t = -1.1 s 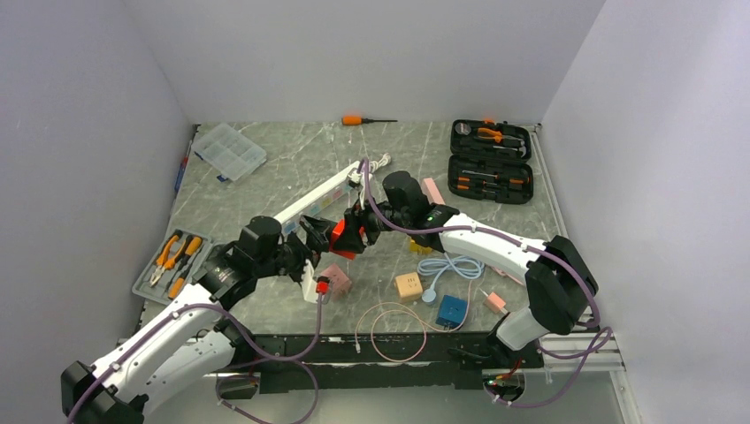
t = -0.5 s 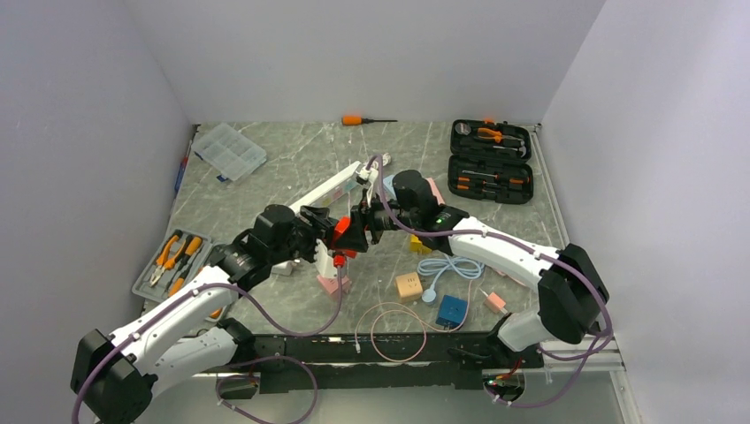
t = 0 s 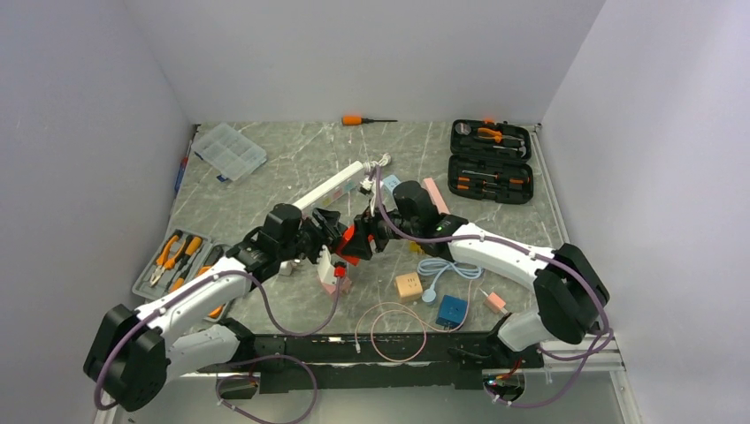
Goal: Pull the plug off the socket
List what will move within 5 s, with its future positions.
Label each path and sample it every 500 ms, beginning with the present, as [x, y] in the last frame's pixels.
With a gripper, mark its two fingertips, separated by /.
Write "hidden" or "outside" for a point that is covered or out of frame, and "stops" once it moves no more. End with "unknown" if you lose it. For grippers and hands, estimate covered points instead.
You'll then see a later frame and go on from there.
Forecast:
red cube socket: [352, 244] [364, 247] [384, 256] [393, 262] [391, 246] stops
dark green cube plug: [333, 233] [339, 227] [326, 216] [318, 221] [335, 233] [341, 242] stops
white power strip: [321, 194] [320, 194] [317, 193] [311, 187] [311, 187] [311, 187] [311, 187] [311, 187] [311, 188] [315, 196] [333, 224]
robot's left gripper: [336, 214]/[329, 232] [352, 210]/[343, 225] [305, 195]/[298, 212] [321, 204]/[313, 223] [327, 223]/[323, 243] [332, 237]/[331, 259] [341, 172]/[350, 200] [297, 159]/[318, 174] [293, 163]/[315, 175] [312, 187]/[326, 201] [333, 216]/[343, 233]
robot's right gripper: [343, 251]/[353, 238] [356, 250]/[369, 237] [384, 267]/[399, 256] [383, 261]/[401, 252] [379, 245]/[398, 239] [381, 245]/[409, 237] [399, 216]/[429, 213] [402, 214]/[433, 212] [404, 217]/[435, 215] stops

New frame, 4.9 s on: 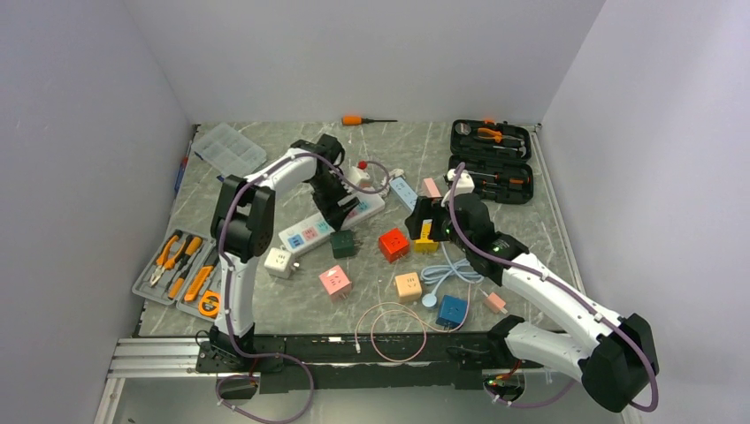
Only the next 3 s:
robot's left gripper: [330, 213]/[340, 230] [333, 197]/[348, 215] [240, 177]/[269, 180] [234, 211]/[266, 210] [235, 208]/[268, 211] [234, 203]/[267, 207] [233, 202]/[267, 206]
robot's right gripper: [407, 220]/[438, 218] [417, 221]/[450, 221] [467, 196]/[500, 208] [499, 201]/[528, 219] [498, 203]/[528, 220] [490, 206]/[522, 217] [489, 205]/[521, 215]

